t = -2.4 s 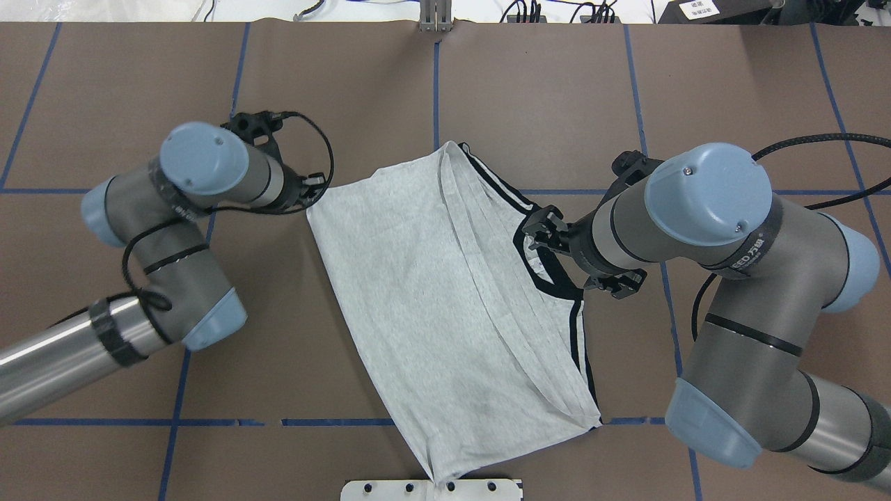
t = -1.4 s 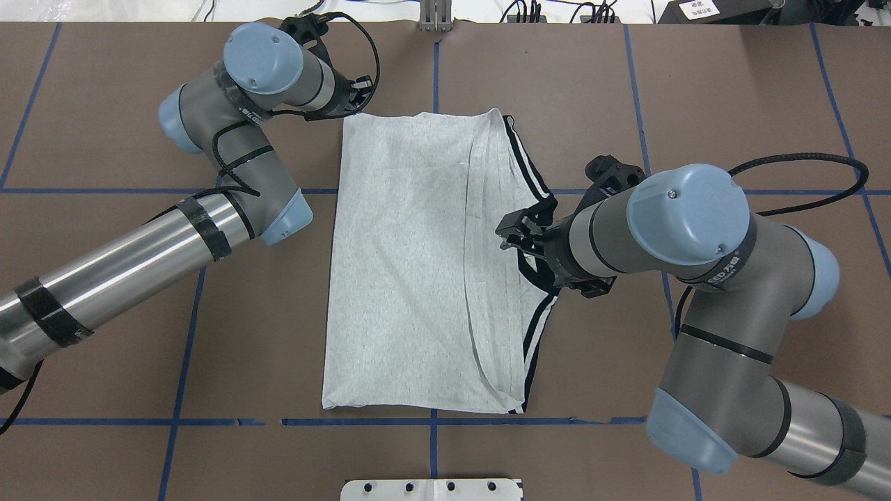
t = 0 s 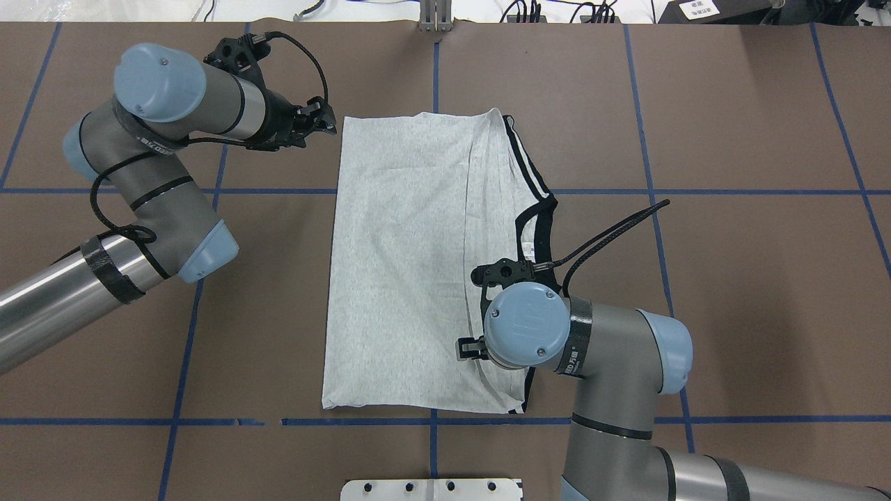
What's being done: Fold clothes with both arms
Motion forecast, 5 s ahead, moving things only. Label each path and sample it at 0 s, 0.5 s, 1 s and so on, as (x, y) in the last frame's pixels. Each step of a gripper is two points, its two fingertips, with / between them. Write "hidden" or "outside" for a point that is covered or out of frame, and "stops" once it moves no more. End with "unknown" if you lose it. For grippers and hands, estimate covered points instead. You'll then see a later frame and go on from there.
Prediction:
robot's right gripper: (478, 353)/(532, 346) (473, 353)/(525, 343) (490, 356)/(541, 343) (562, 361)/(615, 340) (523, 330)/(575, 311) (472, 297)/(521, 282) (475, 272)/(524, 258) (527, 255)/(576, 240) (509, 240)/(559, 226) (493, 219)/(541, 208) (513, 190)/(559, 181)

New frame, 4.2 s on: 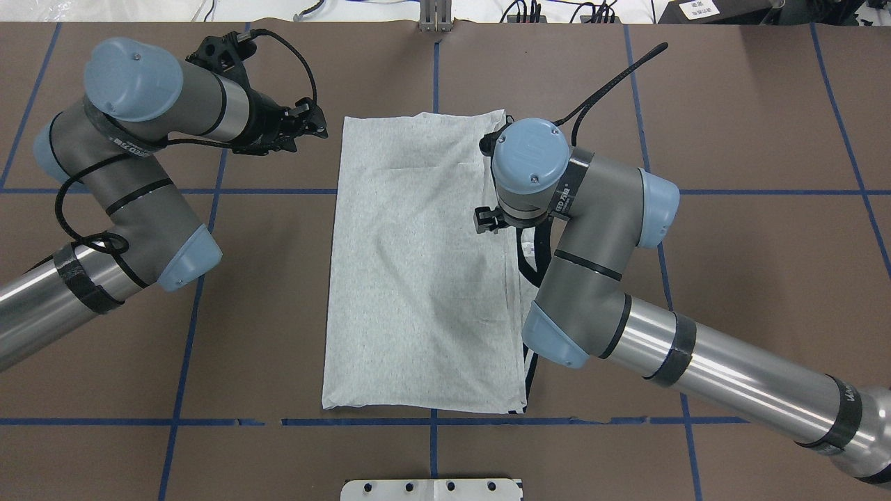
robot's right gripper: (497, 228)/(546, 216) (498, 208)/(545, 198) (513, 183)/(560, 174) (490, 207)/(540, 210) (459, 284)/(508, 308) (466, 342)/(511, 375) (476, 365)/(520, 397) (481, 369)/(526, 401) (481, 370)/(526, 402) (482, 372)/(526, 403) (489, 376)/(519, 398)

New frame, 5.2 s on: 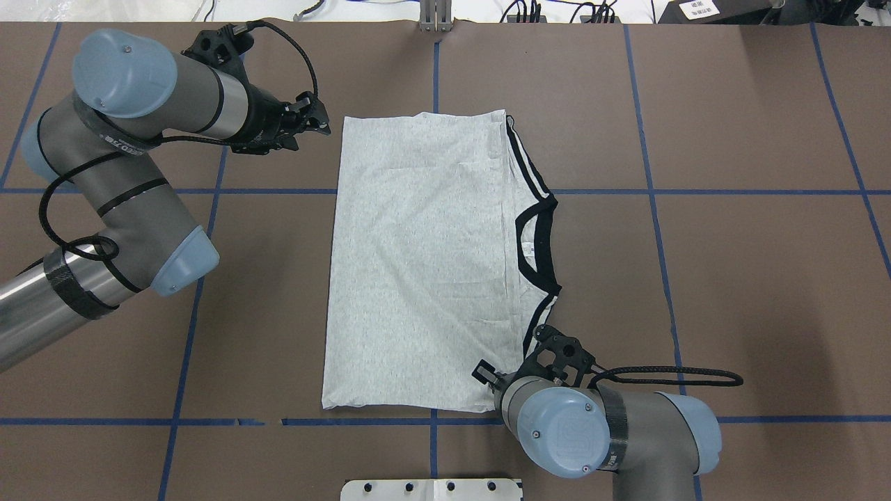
robot's left gripper: (298, 144)/(328, 129) (296, 146)/(327, 132) (307, 168)/(337, 150) (318, 262)/(348, 242) (309, 350)/(338, 329) (307, 396)/(336, 376) (308, 411)/(338, 391) (312, 419)/(340, 401) (313, 415)/(338, 399) (322, 409)/(336, 401) (333, 406)/(334, 405)

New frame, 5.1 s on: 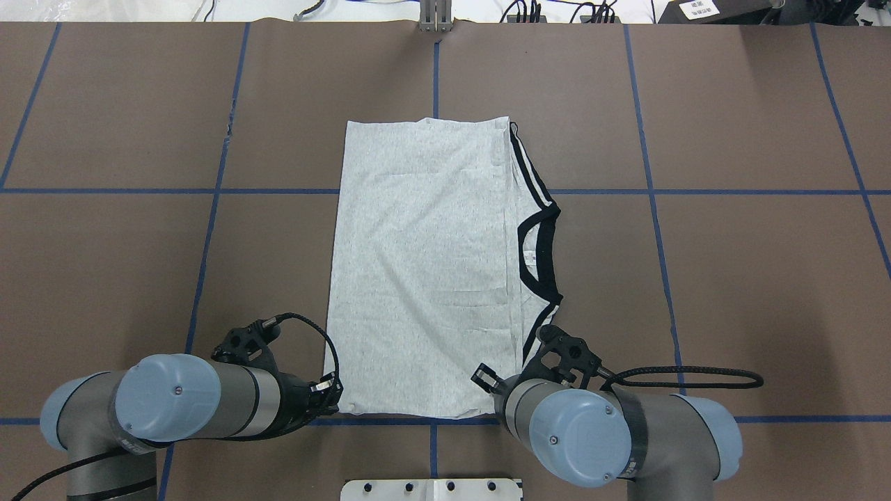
grey T-shirt with black trim: (434, 270) (442, 294) (446, 274) (448, 248) (448, 236) (448, 228) (452, 221) (458, 213) stops
robot's left gripper: (334, 406)/(335, 405) (338, 420)/(339, 419) (357, 346)/(358, 345) (358, 235)/(359, 234) (358, 190)/(359, 189) (362, 169)/(363, 169) (368, 160)/(369, 159) (342, 135)/(357, 127) (317, 128)/(353, 113) (284, 131)/(321, 122) (269, 131)/(306, 124)
robot's right gripper: (496, 391)/(501, 395) (491, 427)/(496, 432) (500, 351)/(504, 356) (502, 266)/(505, 271) (498, 215)/(502, 220) (497, 189)/(501, 193) (506, 169)/(510, 173) (534, 104)/(563, 116) (599, 111)/(646, 112) (667, 123)/(707, 107) (727, 137)/(760, 114)

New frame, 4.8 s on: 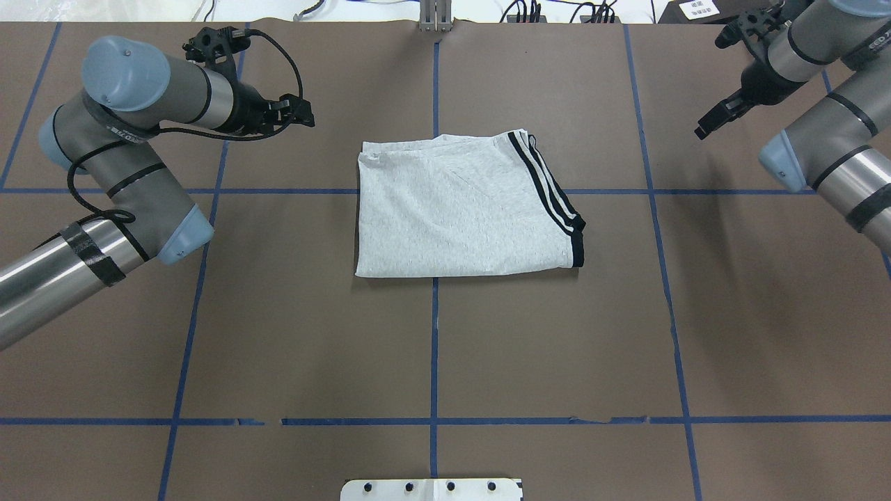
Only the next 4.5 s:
robot's left gripper: (275, 130)/(312, 122) (253, 137)/(292, 130) (157, 122)/(200, 127) (23, 93)/(72, 113) outside outside outside outside outside outside
robot's right gripper: (702, 135)/(736, 114) (775, 139)/(808, 118) (868, 134)/outside (888, 132)/outside outside outside outside outside outside outside

